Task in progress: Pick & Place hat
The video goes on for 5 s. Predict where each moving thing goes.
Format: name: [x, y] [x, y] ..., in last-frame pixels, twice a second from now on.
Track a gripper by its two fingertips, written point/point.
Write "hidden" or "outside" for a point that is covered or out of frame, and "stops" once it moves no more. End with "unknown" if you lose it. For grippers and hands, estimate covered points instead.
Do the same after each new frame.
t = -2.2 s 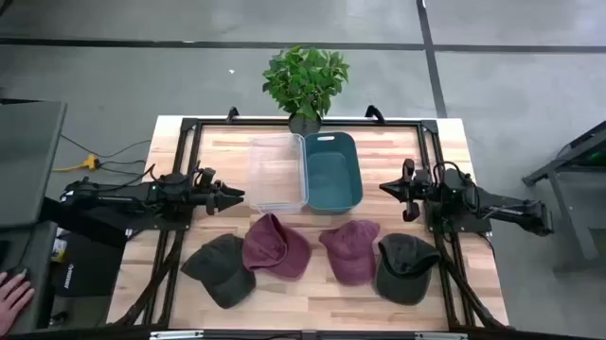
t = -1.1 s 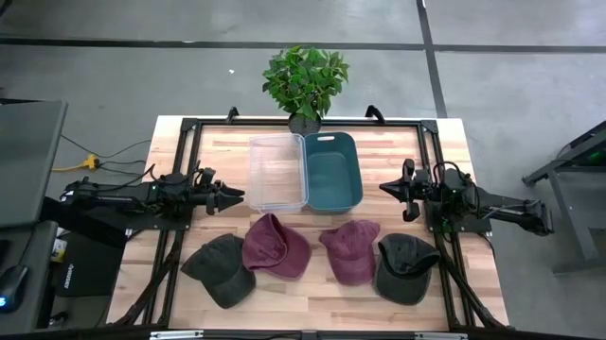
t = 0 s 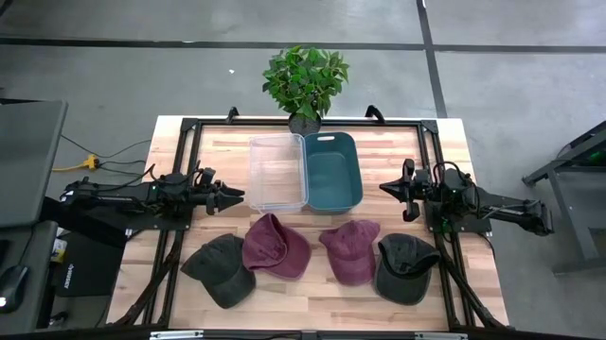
robot's left gripper: [244, 195]/[243, 201] [244, 195]/[243, 201] [244, 195]/[243, 201] [244, 195]/[244, 200] [244, 195]/[244, 200] [241, 185]/[242, 191] [230, 180]/[234, 179] [214, 192]/[226, 185] [214, 212]/[229, 203] [210, 243]/[227, 235] [186, 250]/[204, 245]

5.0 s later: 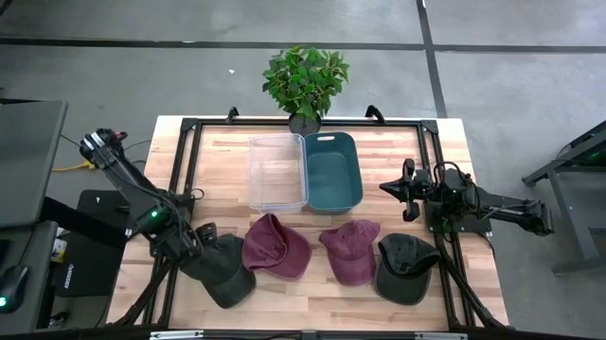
black baseball cap: [221, 270] [221, 270] [221, 270] [221, 270] [222, 269] [223, 267] [222, 267] [220, 267] [217, 267] [209, 263] [204, 255]
robot's left gripper: [186, 250]/[204, 245] [190, 251]/[207, 245] [196, 254]/[214, 247] [204, 257]/[221, 250] [208, 259]/[224, 251] [207, 257]/[223, 249] [212, 253]/[217, 251] [215, 253]/[215, 253] [215, 253]/[215, 253] [213, 253]/[213, 253] [202, 241]/[202, 241]

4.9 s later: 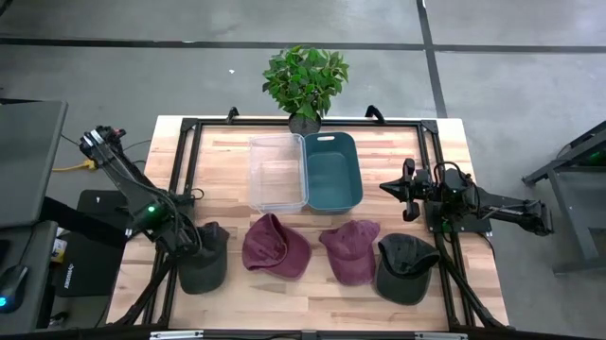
black baseball cap: [203, 258] [208, 242] [215, 230] [223, 211] [239, 194] [262, 180] [275, 168] [277, 167] [278, 170] [278, 174] [278, 175]
robot's left gripper: [202, 245]/[202, 245] [206, 228]/[206, 228] [211, 215]/[211, 215] [217, 197]/[217, 197] [235, 179]/[235, 179] [263, 162]/[263, 162] [276, 149]/[276, 149] [281, 149]/[281, 149] [283, 155]/[283, 155] [282, 162]/[282, 162] [281, 168]/[281, 168]

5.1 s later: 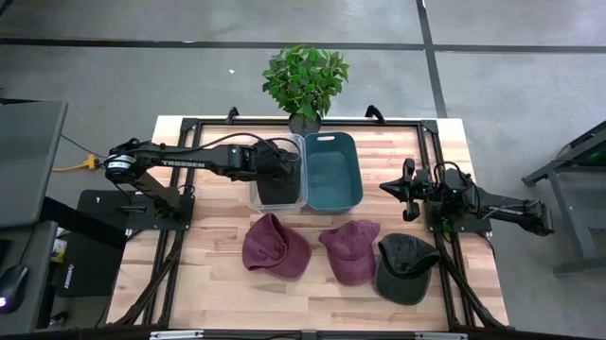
robot's left gripper: [281, 168]/[281, 168] [278, 168]/[283, 169] [273, 161]/[285, 164] [276, 155]/[288, 157] [271, 175]/[282, 179] [242, 192]/[254, 193] [232, 225]/[243, 225] [232, 261]/[240, 265] [238, 264]/[238, 277] [243, 262]/[242, 275] [248, 260]/[248, 273]

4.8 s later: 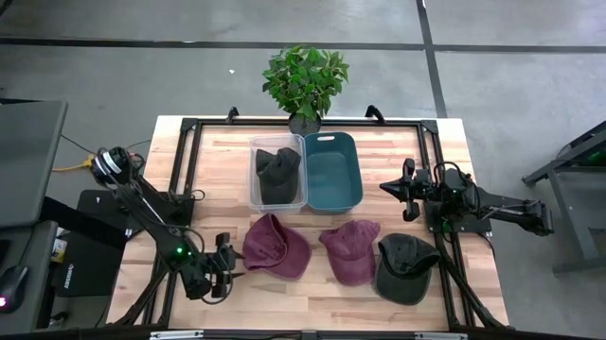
maroon baseball cap: [276, 248] [276, 248] [276, 248] [277, 247] [276, 250] [277, 263] [286, 259] [291, 248] [295, 232] [298, 217] [301, 210]
robot's left gripper: [245, 261]/[245, 274] [254, 259]/[254, 272] [259, 254]/[260, 266] [259, 258]/[259, 263] [257, 272]/[257, 272] [264, 283]/[264, 283] [280, 272]/[280, 272] [295, 247]/[295, 247] [293, 228]/[293, 228] [299, 212]/[299, 212] [305, 202]/[305, 202]

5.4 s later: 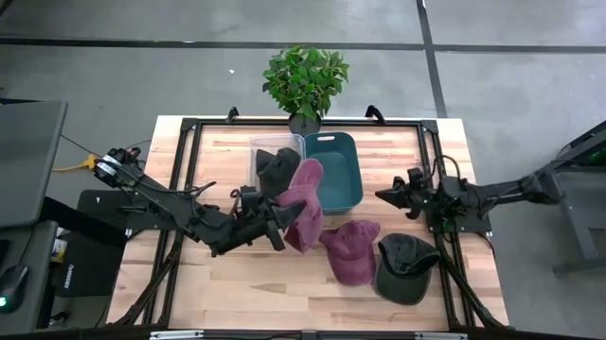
maroon baseball cap: [302, 206] [301, 204] [300, 203] [293, 188] [288, 175] [290, 169] [292, 164] [295, 162] [298, 165] [301, 168] [303, 170]
robot's left gripper: [305, 203]/[305, 203] [304, 201]/[304, 201] [303, 200]/[303, 200] [292, 181]/[292, 181] [290, 161]/[290, 161] [295, 156]/[295, 156] [297, 157]/[297, 157] [297, 158]/[297, 158] [301, 161]/[301, 161] [302, 162]/[302, 162] [305, 166]/[305, 166]
robot's right gripper: [375, 195]/[375, 195] [366, 222]/[366, 222] [346, 230]/[346, 230] [330, 234]/[331, 225] [311, 220]/[319, 199] [304, 211]/[313, 190] [300, 196]/[310, 176] [306, 186]/[319, 169] [308, 178]/[322, 161] [309, 175]/[315, 167] [310, 173]/[311, 173]

